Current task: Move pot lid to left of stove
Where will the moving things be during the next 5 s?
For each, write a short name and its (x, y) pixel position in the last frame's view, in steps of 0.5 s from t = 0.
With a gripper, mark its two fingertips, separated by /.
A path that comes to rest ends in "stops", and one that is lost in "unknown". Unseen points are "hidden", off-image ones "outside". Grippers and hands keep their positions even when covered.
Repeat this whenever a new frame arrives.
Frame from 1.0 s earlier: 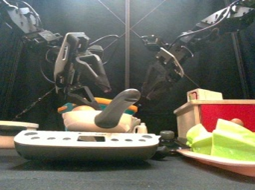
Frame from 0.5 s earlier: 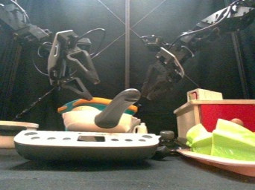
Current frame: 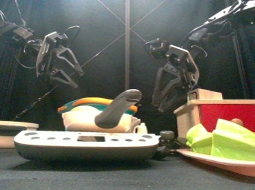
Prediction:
dark pot lid with knob: (168, 146) (168, 146) (168, 146) (168, 146) (168, 143) (169, 140) (164, 127) (153, 102) (99, 89) (37, 79) (16, 109)
left gripper: (82, 75)/(76, 87) (76, 76)/(74, 84) (72, 78)/(70, 87) (68, 80)/(65, 89) (67, 80)/(65, 90) (67, 81)/(64, 90) (67, 81)/(64, 90) (67, 81)/(64, 90) (63, 82)/(61, 91) (60, 84)/(56, 92) (58, 85)/(54, 92)
right gripper: (155, 105)/(161, 111) (159, 106)/(169, 111) (161, 120)/(170, 124) (164, 134)/(170, 137) (165, 133)/(170, 135) (166, 131)/(170, 133) (161, 120)/(165, 121) (148, 96)/(153, 97) (97, 83)/(103, 84) (37, 72)/(45, 74) (19, 72)/(31, 75)

